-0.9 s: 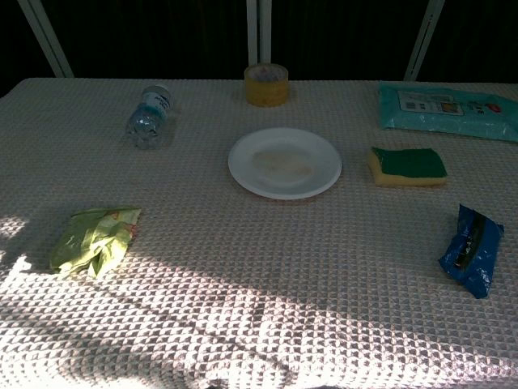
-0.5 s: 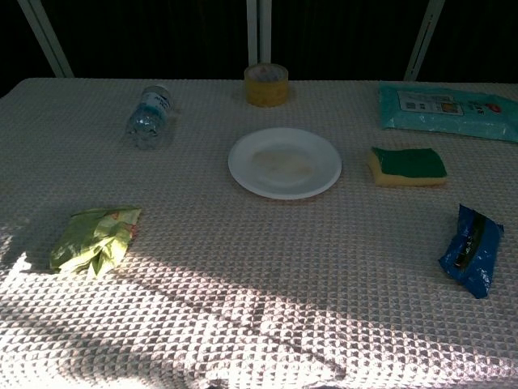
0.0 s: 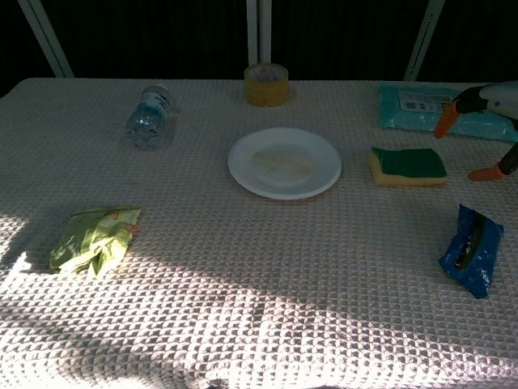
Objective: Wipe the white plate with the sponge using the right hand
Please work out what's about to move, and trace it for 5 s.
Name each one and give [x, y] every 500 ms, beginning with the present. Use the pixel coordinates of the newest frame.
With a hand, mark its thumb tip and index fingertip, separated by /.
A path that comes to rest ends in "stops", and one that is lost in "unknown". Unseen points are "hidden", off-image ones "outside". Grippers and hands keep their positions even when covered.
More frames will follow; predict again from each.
green and yellow sponge: [408, 167] [408, 167] [408, 167] [401, 152] [342, 142] [308, 144] [307, 150] [302, 151] [300, 150] [287, 156] [273, 151]
right robot hand: [471, 176]/[438, 135] [431, 181]/[406, 148] [422, 180]/[401, 151] [411, 163]/[391, 140] [355, 148]/[331, 133] [321, 147]/[296, 136] [320, 153]/[294, 143] [316, 151]/[289, 142] [315, 150]/[288, 142] [302, 157]/[273, 149] [289, 152]/[259, 144]

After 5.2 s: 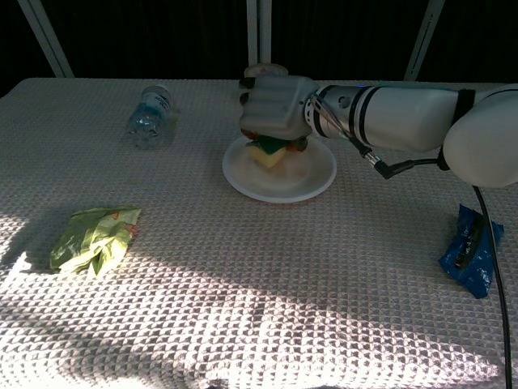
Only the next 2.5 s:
green and yellow sponge: [271, 146] [263, 159] [278, 155] [301, 158] [344, 142] [398, 161]
right robot hand: [287, 146]/[257, 139] [278, 160]/[249, 154] [294, 153]/[264, 148] [316, 158]/[287, 153] [361, 146]/[325, 133] [416, 169]/[361, 142]

